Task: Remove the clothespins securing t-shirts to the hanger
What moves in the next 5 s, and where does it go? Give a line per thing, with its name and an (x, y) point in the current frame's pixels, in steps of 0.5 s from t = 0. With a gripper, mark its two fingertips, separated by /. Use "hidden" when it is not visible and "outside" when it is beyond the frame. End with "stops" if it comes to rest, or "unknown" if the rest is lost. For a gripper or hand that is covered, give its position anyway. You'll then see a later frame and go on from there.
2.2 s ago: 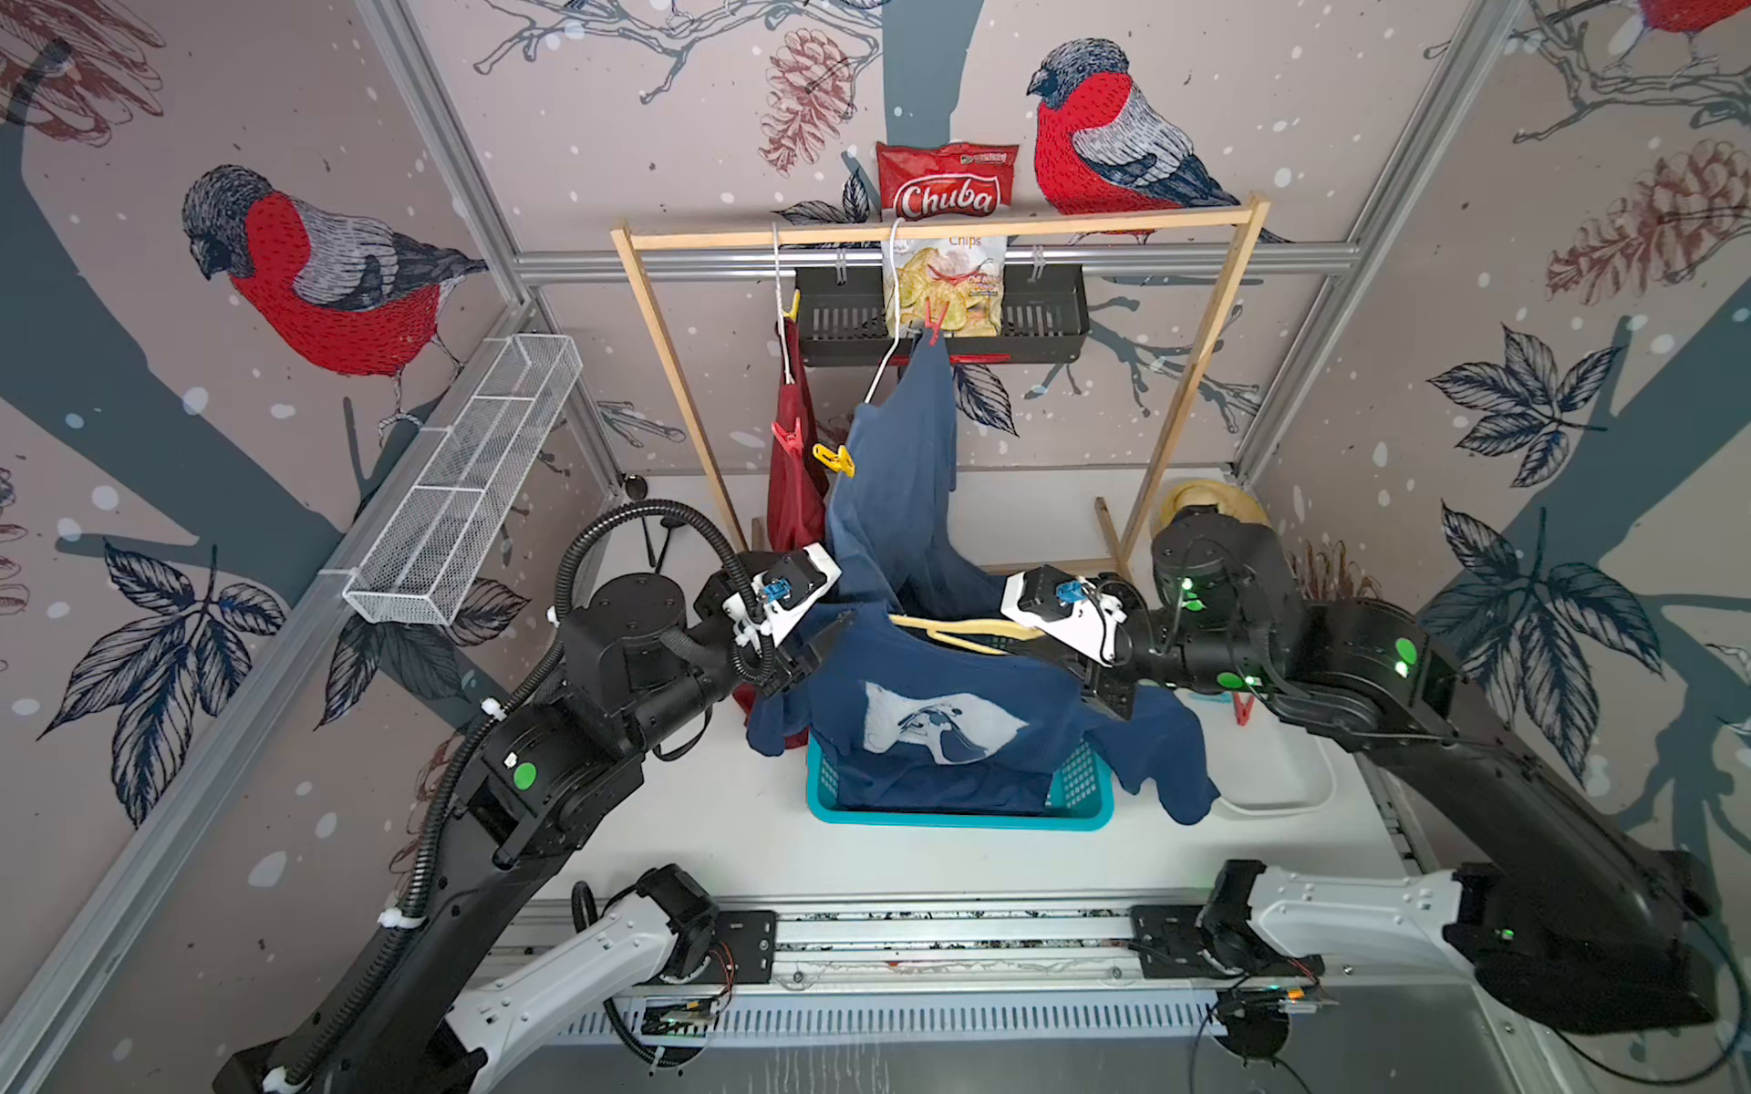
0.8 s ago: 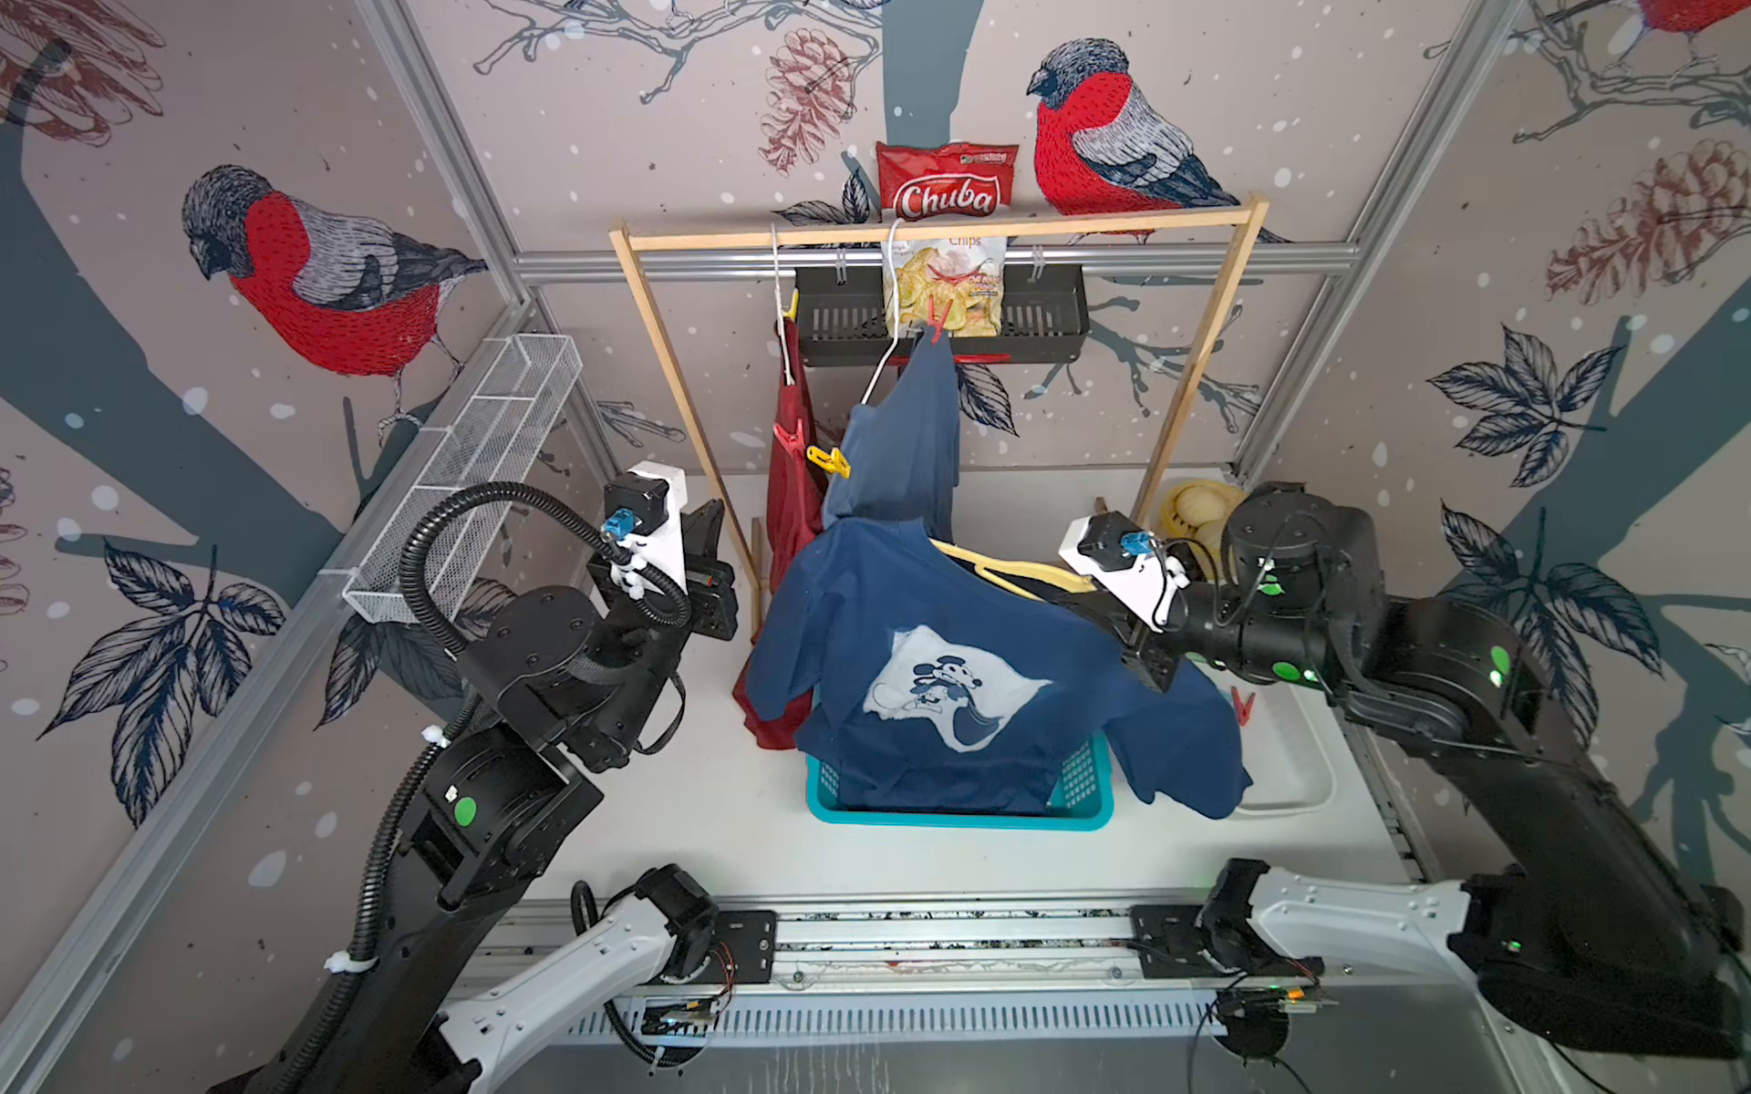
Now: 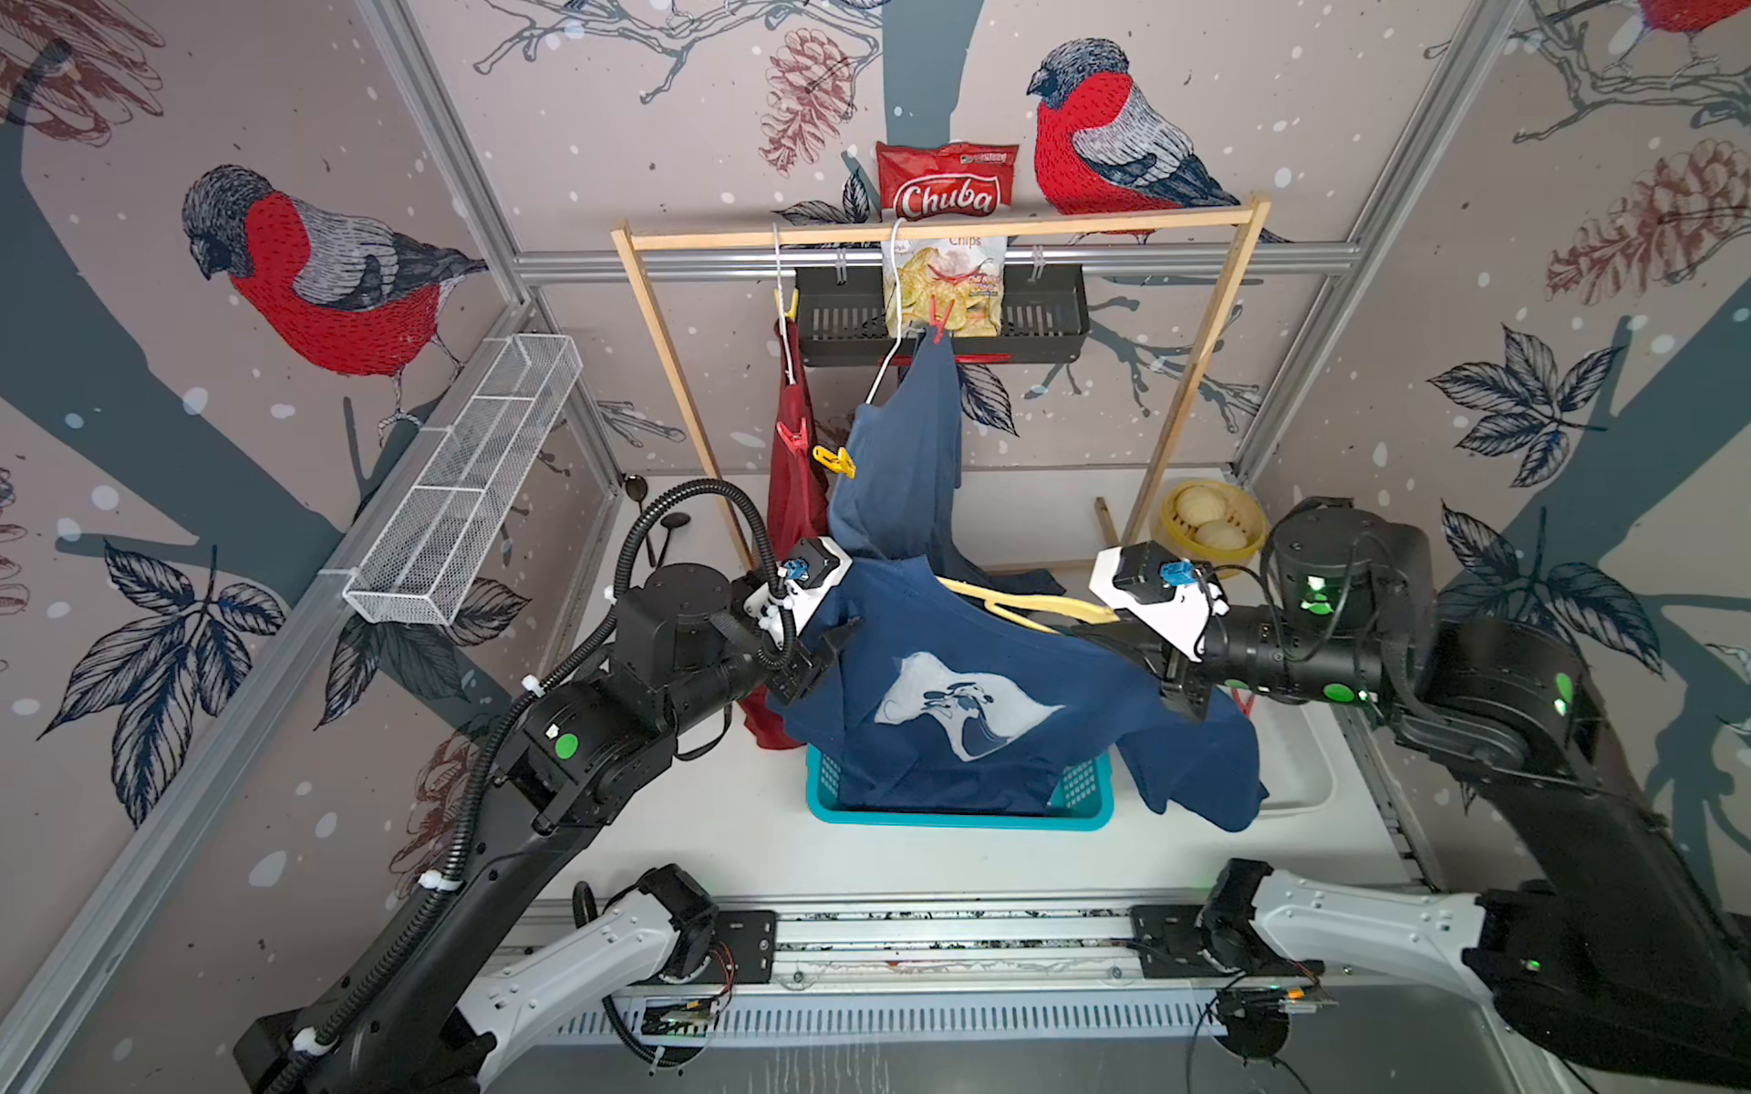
yellow hanger: (1040, 610) (1045, 610) (1051, 600) (1058, 590) (1047, 585) (1043, 589) (1051, 590) (1059, 582) (1033, 554) (983, 517) (956, 536)
robot's left gripper: (818, 577)/(858, 620) (786, 564)/(789, 566) (738, 551)/(741, 552) (700, 544)/(703, 545) (763, 574)/(768, 576) (809, 578)/(848, 621) (848, 612)/(850, 614) (796, 574)/(798, 575) (833, 584)/(834, 585) (941, 630)/(942, 632) (926, 623)/(928, 625)
robot's right gripper: (1077, 630)/(1079, 621) (1091, 630)/(1093, 622) (1115, 623)/(1118, 615) (1119, 616)/(1122, 607) (1106, 595)/(1109, 586) (1109, 618)/(1112, 609) (1119, 618)/(1122, 609) (1149, 607)/(1153, 598) (1098, 580)/(1101, 571) (1077, 516)/(1081, 507) (1037, 528)/(1040, 520)

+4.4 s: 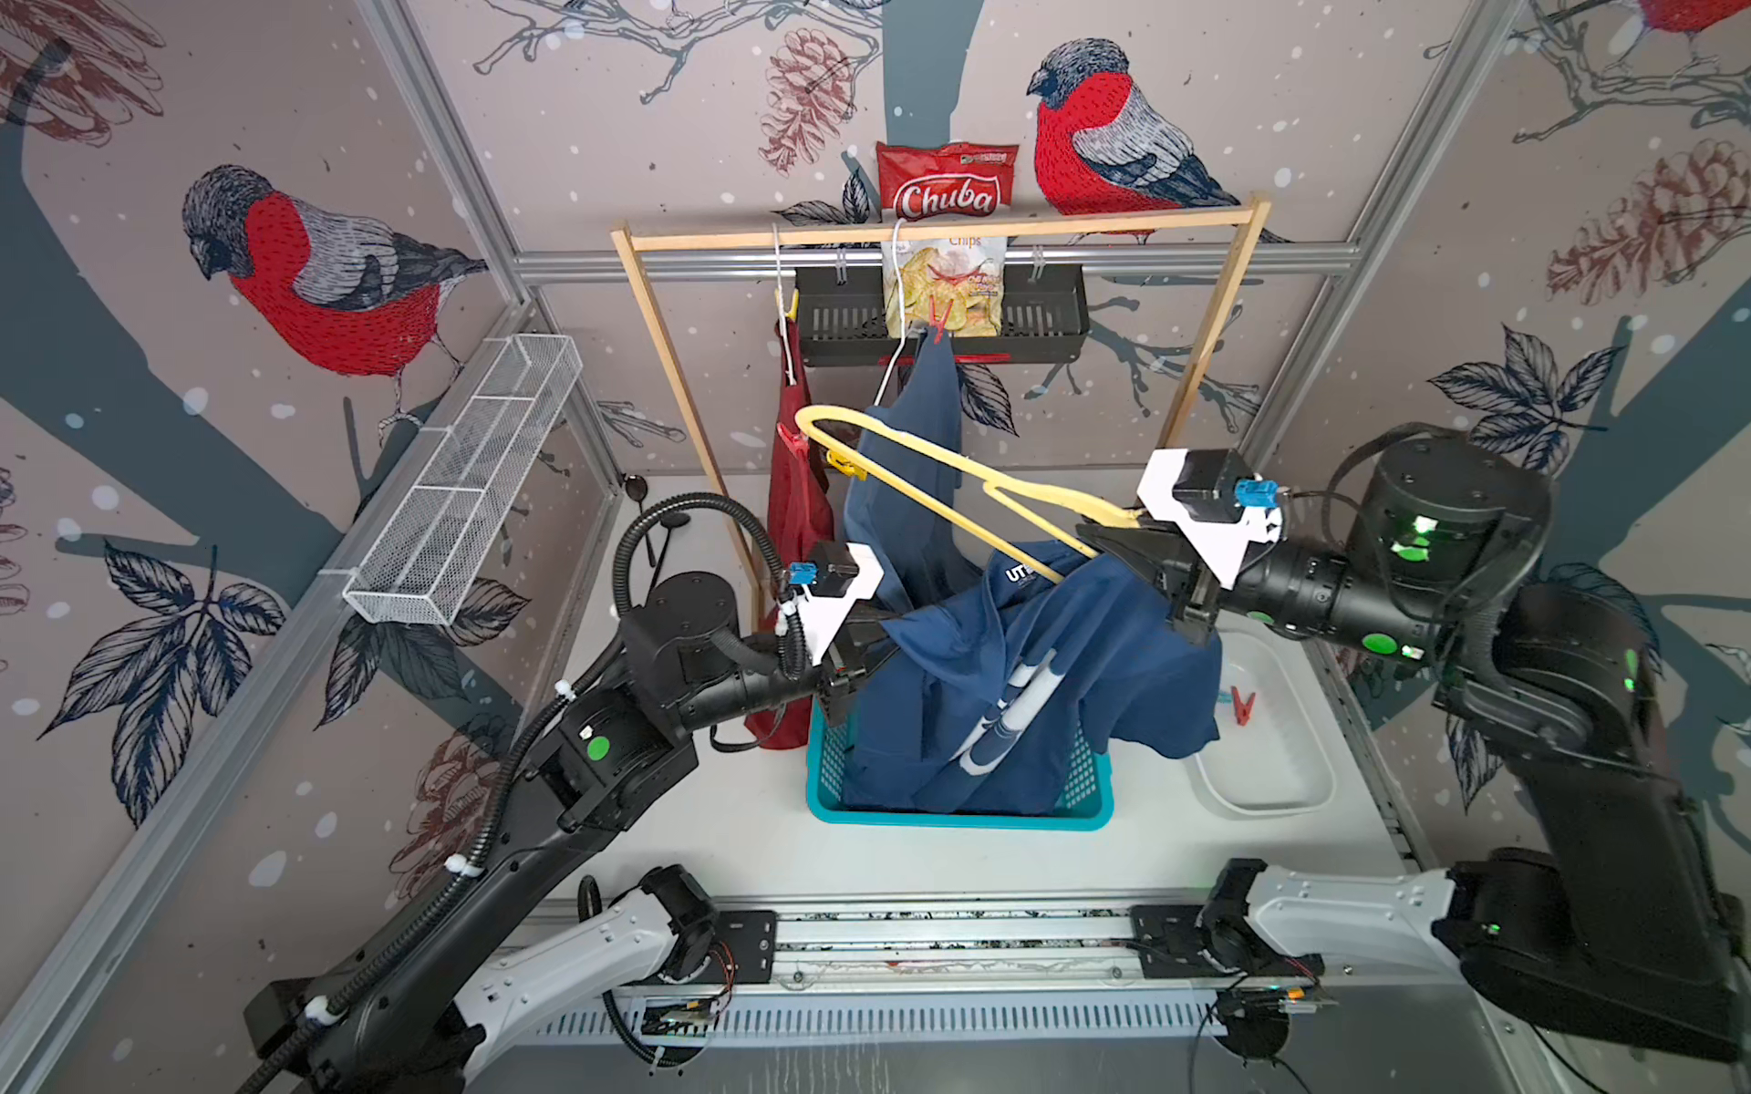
navy printed t-shirt: (1023, 676) (1014, 685) (1005, 692) (999, 698) (1003, 720) (1002, 729) (995, 732) (996, 736) (1000, 732) (987, 730) (974, 713)
yellow hanger: (990, 511) (963, 531) (939, 546) (927, 551) (907, 602) (894, 632) (887, 644) (892, 663) (903, 668) (904, 666) (894, 657)
red clothespin: (936, 320) (936, 317) (940, 310) (960, 293) stops
robot's left gripper: (922, 623)/(923, 625) (953, 618)/(954, 621) (848, 625)/(886, 655) (764, 636)/(834, 681) (748, 594)/(818, 642) (832, 588)/(873, 634) (873, 589)/(897, 622) (909, 607)/(919, 624) (921, 639)/(925, 648) (898, 651)/(902, 658) (885, 659)/(887, 663)
robot's right gripper: (1080, 529)/(1084, 520) (1062, 510)/(1066, 501) (984, 549)/(987, 541) (975, 556)/(977, 549) (966, 604)/(968, 596) (945, 630)/(946, 623) (933, 639)/(934, 632) (933, 649)/(934, 643) (944, 666)/(945, 657) (924, 666)/(931, 612) (986, 597)/(1012, 532)

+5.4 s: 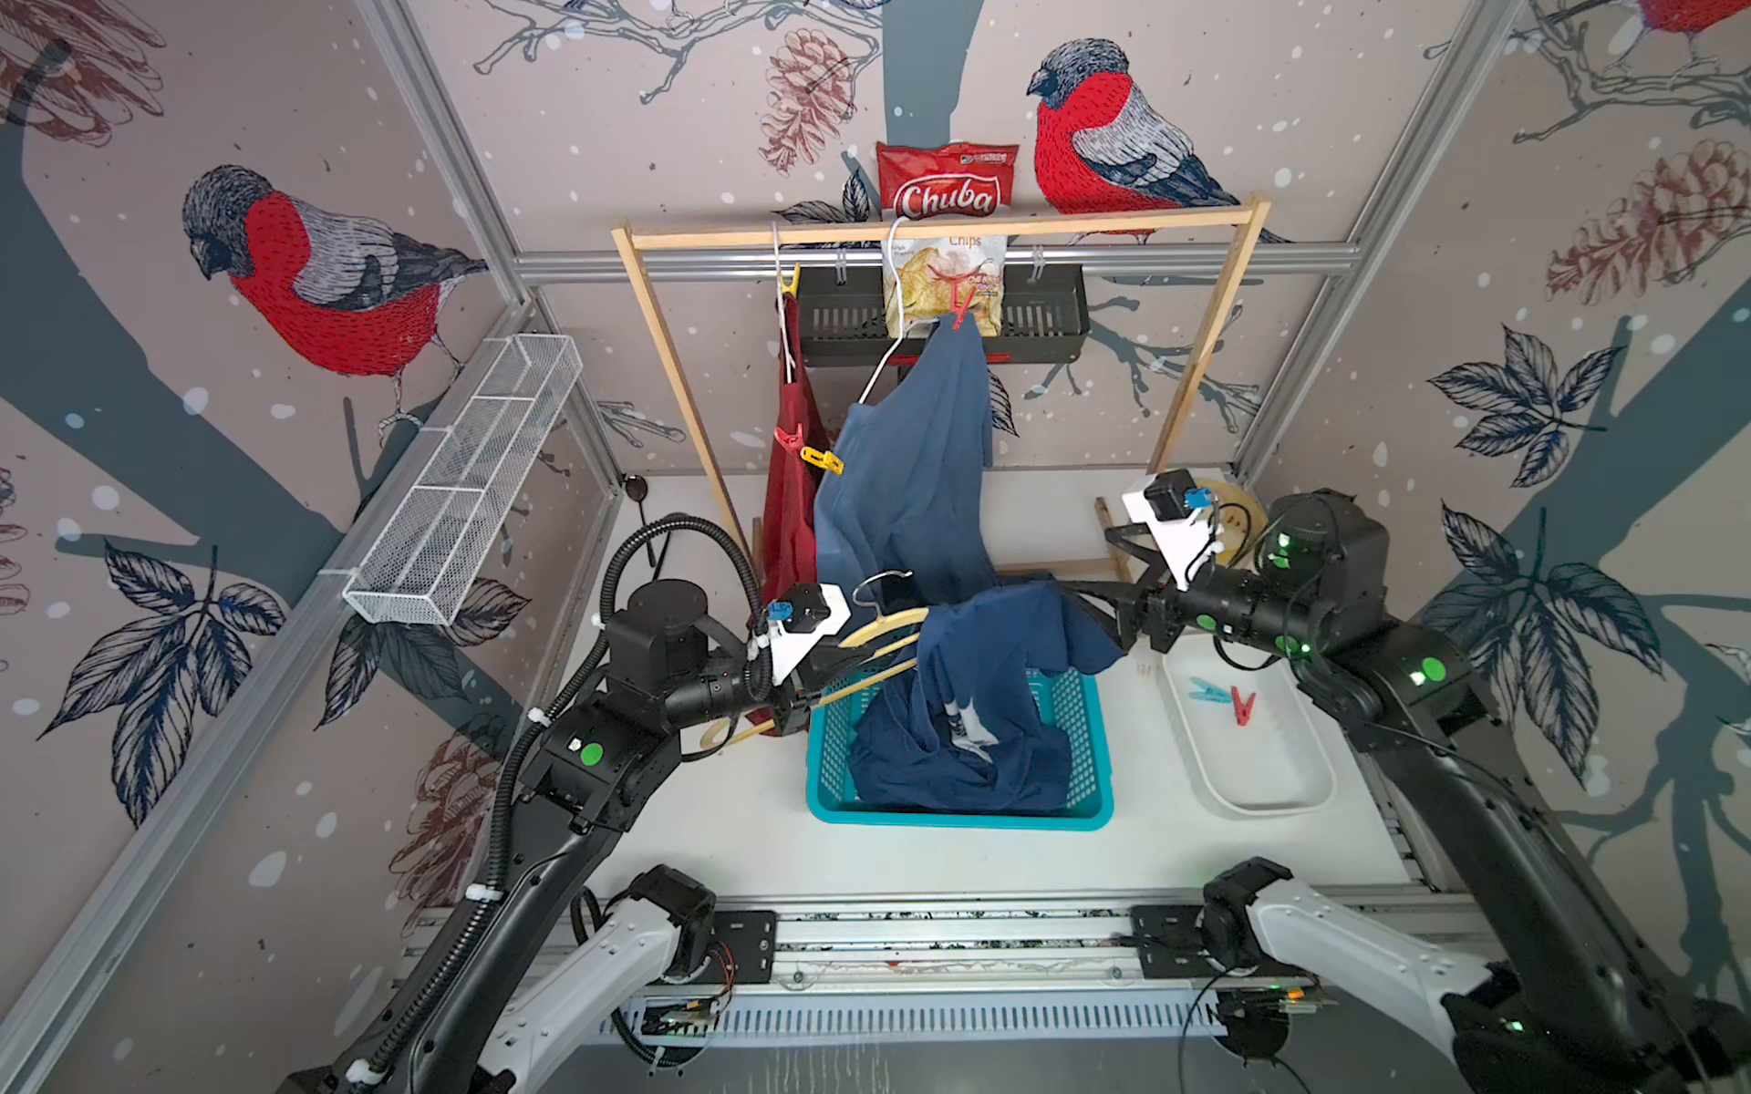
navy printed t-shirt: (971, 697) (966, 697) (966, 692) (966, 687) (975, 672) (975, 661) (972, 699) (954, 724) stops
yellow hanger: (873, 654) (856, 648) (848, 644) (839, 641) (808, 627) (759, 617) (771, 607) (794, 583) (838, 576) (887, 574) (937, 572)
robot's left gripper: (870, 643)/(871, 647) (850, 637)/(851, 641) (844, 631)/(845, 635) (830, 627)/(831, 631) (788, 635)/(791, 639) (709, 632)/(712, 636) (730, 640)/(734, 644) (773, 579)/(776, 582) (796, 568)/(799, 571) (870, 551)/(873, 553) (932, 532)/(934, 535)
robot's right gripper: (1063, 585)/(1105, 536) (1060, 628)/(1091, 577) (1028, 644)/(1038, 625) (1048, 615)/(1050, 613) (1101, 560)/(1103, 559) (1090, 555)/(1092, 554) (1062, 569)/(1064, 568) (937, 626)/(973, 594) (1026, 578)/(1072, 552) (977, 587)/(1002, 569) (1039, 539)/(1085, 507)

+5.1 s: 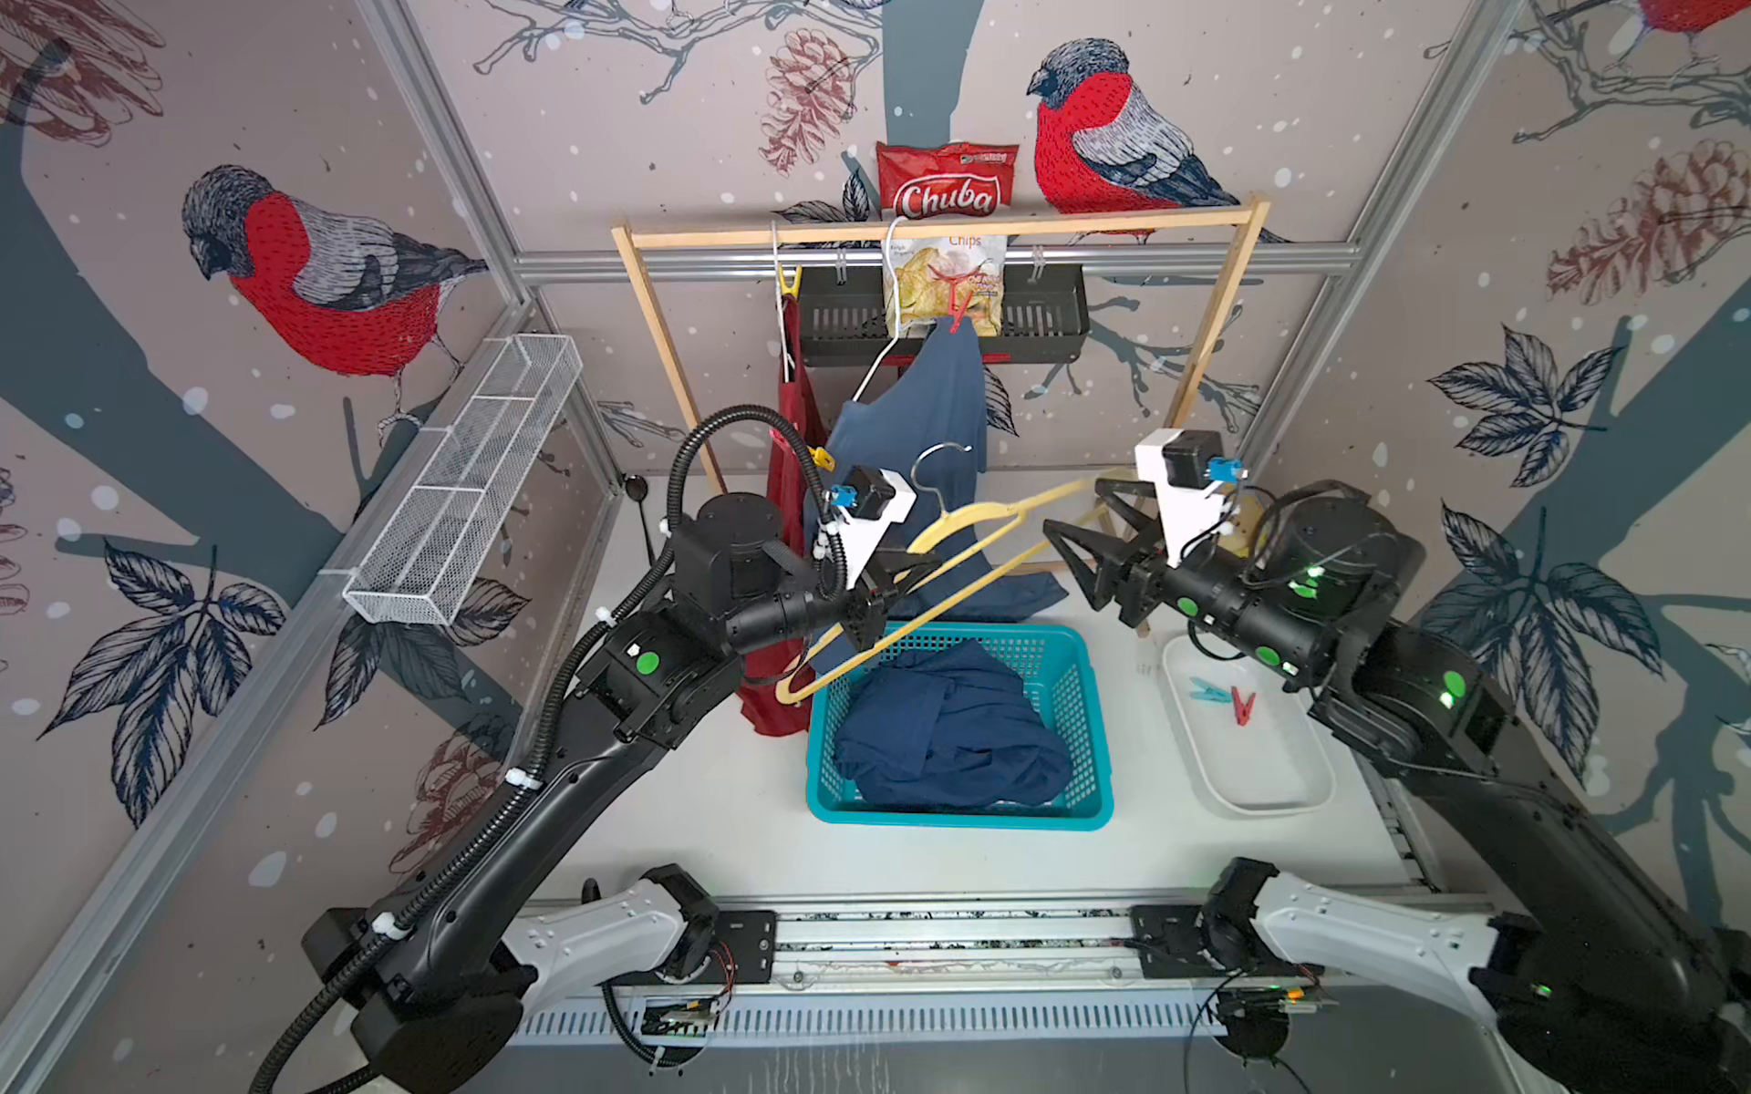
yellow hanger: (947, 572) (968, 628) (994, 640) (1014, 637) (1004, 619) (962, 521) (972, 419) (1021, 334) (1059, 350) (1043, 359) (1020, 365)
robot's left gripper: (937, 553)/(939, 556) (958, 617)/(959, 621) (884, 580)/(897, 623) (870, 605)/(880, 639) (876, 646)/(877, 650) (856, 571)/(858, 573) (880, 483)/(883, 484) (958, 406)/(961, 406) (1006, 423)/(1008, 424) (985, 421)/(1026, 435) (829, 364)/(871, 375)
robot's right gripper: (1043, 527)/(1091, 489) (984, 604)/(990, 580) (1029, 599)/(1029, 593) (1037, 624)/(1037, 618) (1043, 627)/(1044, 605) (1085, 530)/(1149, 481) (1096, 528)/(1166, 501) (1097, 537)/(1167, 512) (1096, 538)/(1166, 513) (1093, 524)/(1160, 502) (1076, 507)/(1133, 490)

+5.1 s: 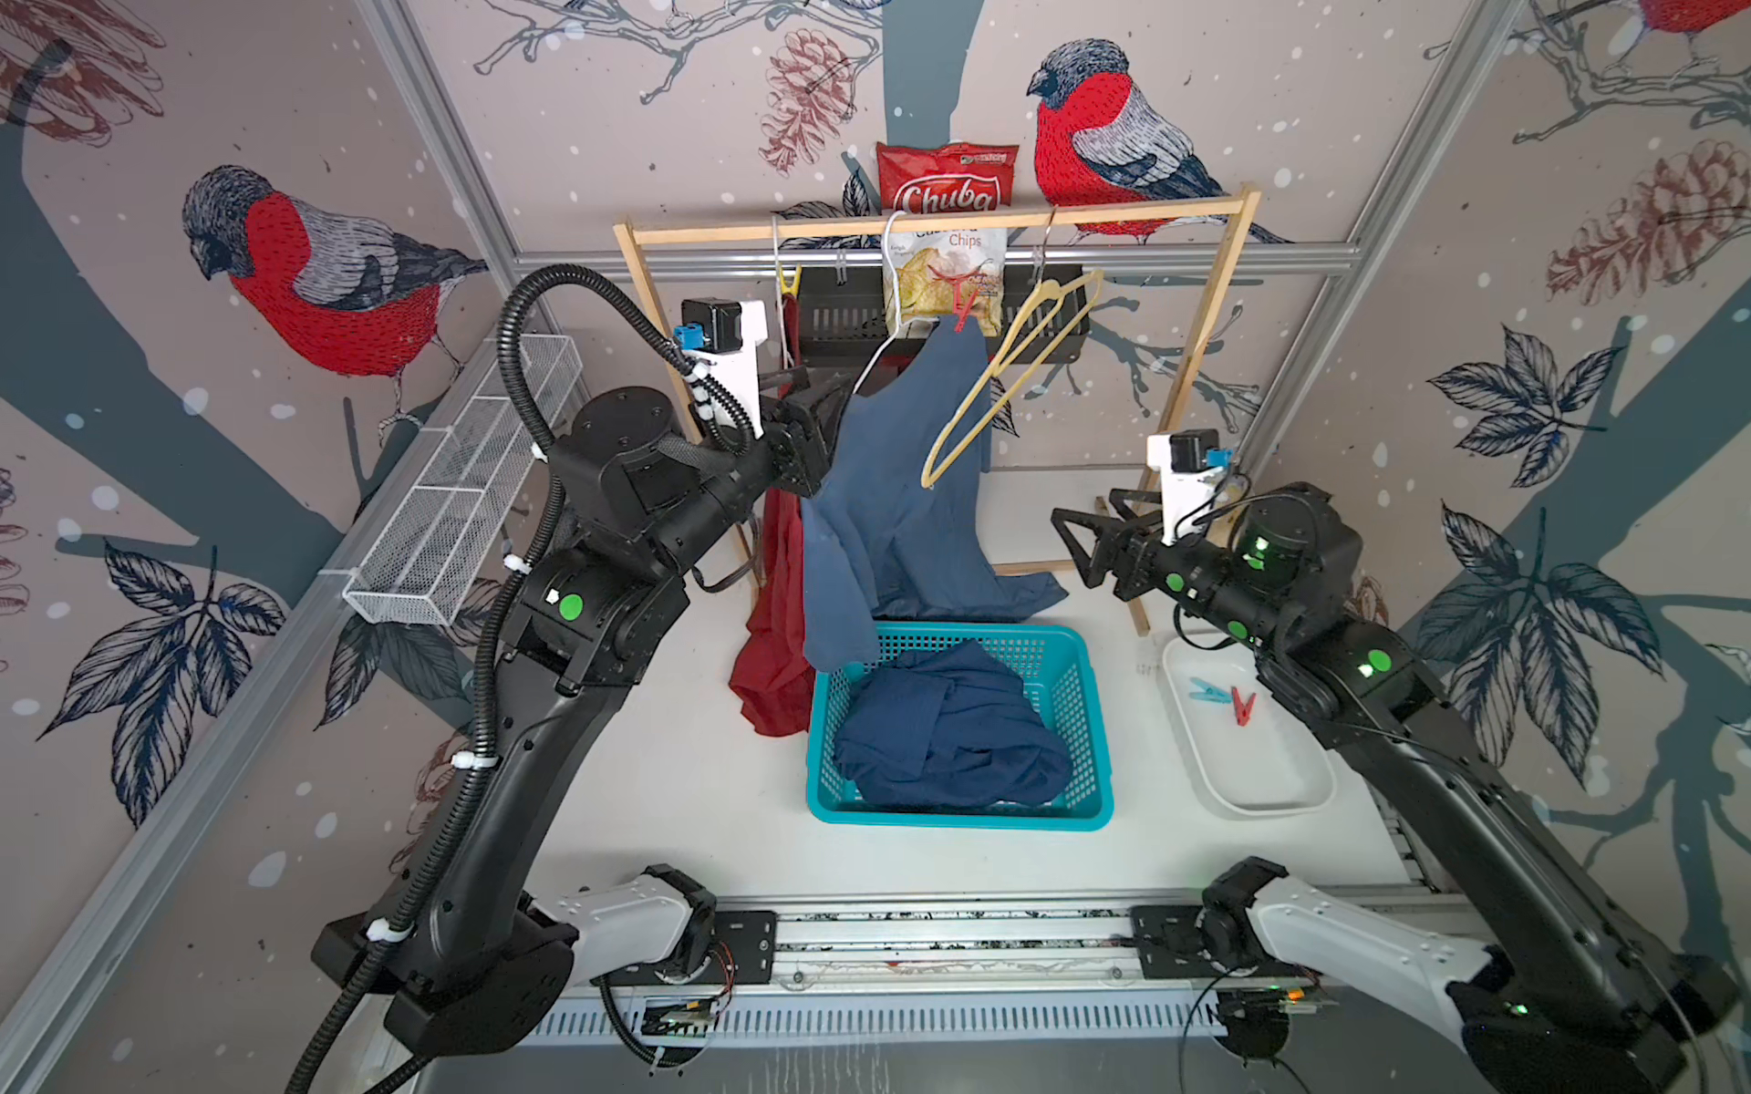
light blue t-shirt: (906, 498) (906, 498) (906, 497) (906, 495) (906, 491) (906, 496) (892, 495) (874, 491) (856, 487) (804, 487) (804, 472)
white wire hanger: (889, 356) (889, 356) (889, 356) (889, 356) (891, 353) (899, 355) (885, 339) (865, 319) (845, 298) (788, 290) (804, 265)
yellow clothespin: hidden (810, 443) (810, 444) (810, 446) (814, 446) (818, 441) (784, 439) (742, 437) (700, 435) (627, 457) (573, 477)
red clothespin: (960, 301) (960, 301) (961, 301) (963, 301) (967, 299) (982, 307) (976, 293) (966, 274) (955, 254) (914, 232) (977, 179)
robot's left gripper: (809, 370)/(849, 380) (787, 469)/(807, 477) (794, 469)/(813, 476) (807, 466)/(830, 475) (818, 465)/(836, 472) (835, 466)/(837, 467) (808, 442)/(810, 443) (781, 467)/(783, 468) (725, 452)/(727, 453) (662, 470)/(665, 472) (623, 479)/(626, 481)
robot's right gripper: (1057, 514)/(1111, 495) (987, 541)/(1039, 516) (975, 544)/(1026, 519) (970, 546)/(1021, 521) (971, 547)/(1023, 521) (977, 547)/(1030, 520) (988, 543)/(1042, 515) (1001, 538)/(1057, 509) (1034, 518)/(1094, 489) (1053, 520)/(1110, 491) (1069, 514)/(1126, 484)

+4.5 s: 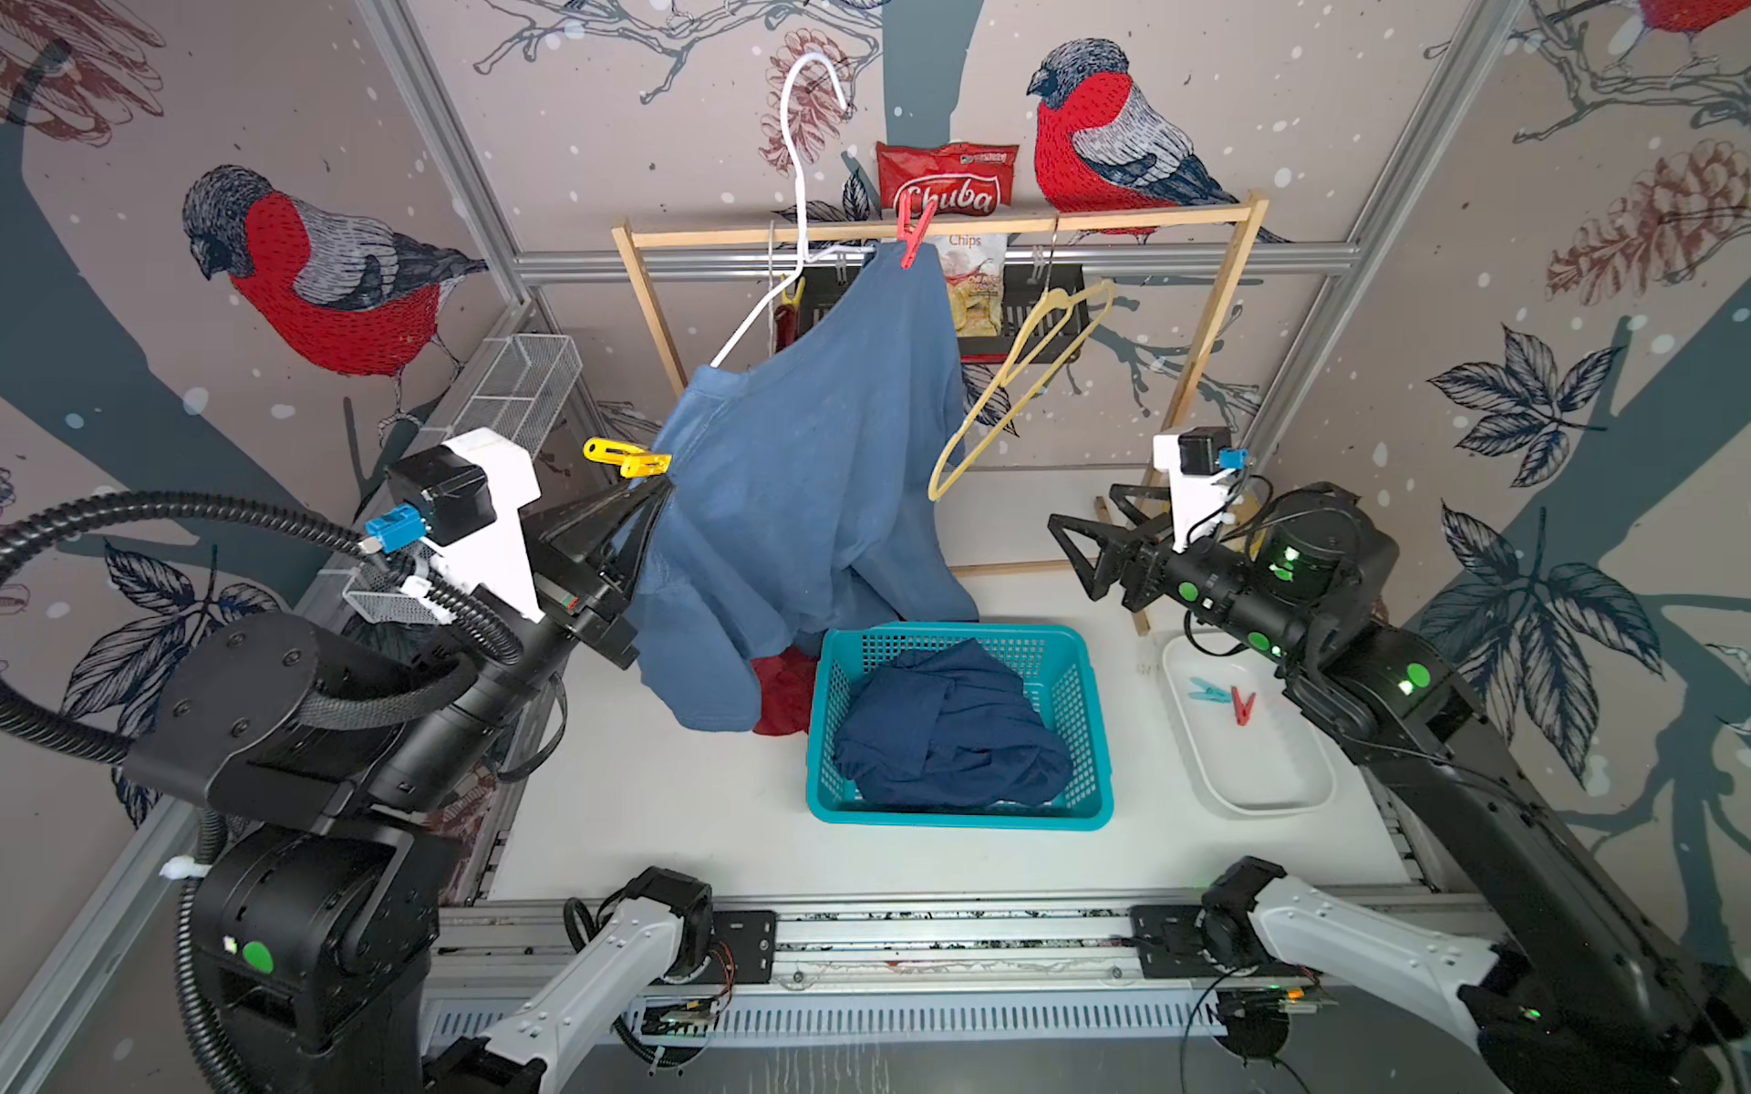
light blue t-shirt: (804, 487) (804, 472) (834, 495) (895, 543) (953, 590) (958, 634) (962, 646) (965, 655) (964, 655) (965, 671) (968, 677)
white wire hanger: (788, 290) (804, 265) (839, 268) (953, 299) (1043, 418) (1034, 495) (1032, 511) (1032, 523) (1030, 534) (1020, 561) (1023, 571)
yellow clothespin: (627, 457) (573, 477) (524, 513) (652, 470) (844, 456) (850, 501) (846, 519) (837, 520) (835, 516) (822, 547) (825, 556)
red clothespin: (914, 232) (977, 179) (1084, 156) (1178, 237) (1185, 418) hidden (1179, 596) (1190, 609) (1188, 621) (1181, 634) (1187, 640)
robot's left gripper: (662, 470)/(665, 472) (623, 479)/(627, 481) (611, 504)/(614, 508) (729, 462)/(732, 466) (851, 480)/(852, 482) (858, 535)/(858, 538) (855, 549)/(855, 551) (846, 560)/(848, 585) (778, 482)/(829, 576) (802, 485)/(837, 565) (821, 520)/(829, 580)
robot's right gripper: (1053, 520)/(1110, 491) (1069, 514)/(1126, 484) (1111, 516)/(1170, 478) (1134, 531)/(1193, 487) (1185, 539)/(1242, 481) (1098, 509)/(1151, 457) (1052, 526)/(1068, 503) (1057, 540)/(1059, 536) (1060, 548)/(1062, 544) (1032, 579)/(1033, 575) (1047, 587)/(1048, 583)

